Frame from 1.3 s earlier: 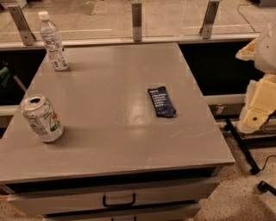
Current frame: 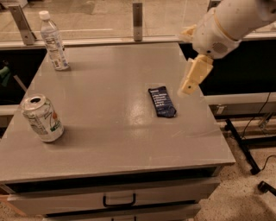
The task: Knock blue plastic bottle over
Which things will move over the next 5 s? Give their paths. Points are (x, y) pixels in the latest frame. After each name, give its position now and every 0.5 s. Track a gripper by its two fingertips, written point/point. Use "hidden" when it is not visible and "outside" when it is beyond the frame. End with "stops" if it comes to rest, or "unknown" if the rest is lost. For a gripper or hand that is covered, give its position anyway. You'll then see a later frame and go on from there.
clear plastic water bottle: (54, 44) (54, 44) (54, 44) (54, 44) (54, 44) (54, 44) (54, 44) (54, 44) (54, 44) (63, 38) (72, 32)
robot gripper with yellow fingers: (181, 94)/(179, 38) (161, 87)/(161, 31) (140, 80)/(143, 27) (117, 74)/(125, 25) (92, 70)/(105, 26) (68, 67)/(84, 27) (53, 61)/(71, 28) (44, 55)/(61, 28) (42, 47)/(51, 34) (52, 41)/(60, 29) (61, 35)/(69, 23)

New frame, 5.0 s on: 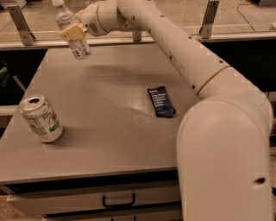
clear plastic water bottle: (72, 32) (92, 35) (102, 45) (107, 58) (112, 71) (110, 74) (107, 78) (104, 80) stops
robot gripper with yellow fingers: (61, 35)/(69, 23) (82, 42)/(87, 28) (92, 52)/(97, 39) (97, 65)/(101, 51) (102, 78)/(106, 63) (99, 82)/(103, 67) (96, 88)/(101, 66) (94, 91)/(101, 61) (100, 80)/(113, 44) (134, 54)/(151, 16) (176, 30)/(195, 0)

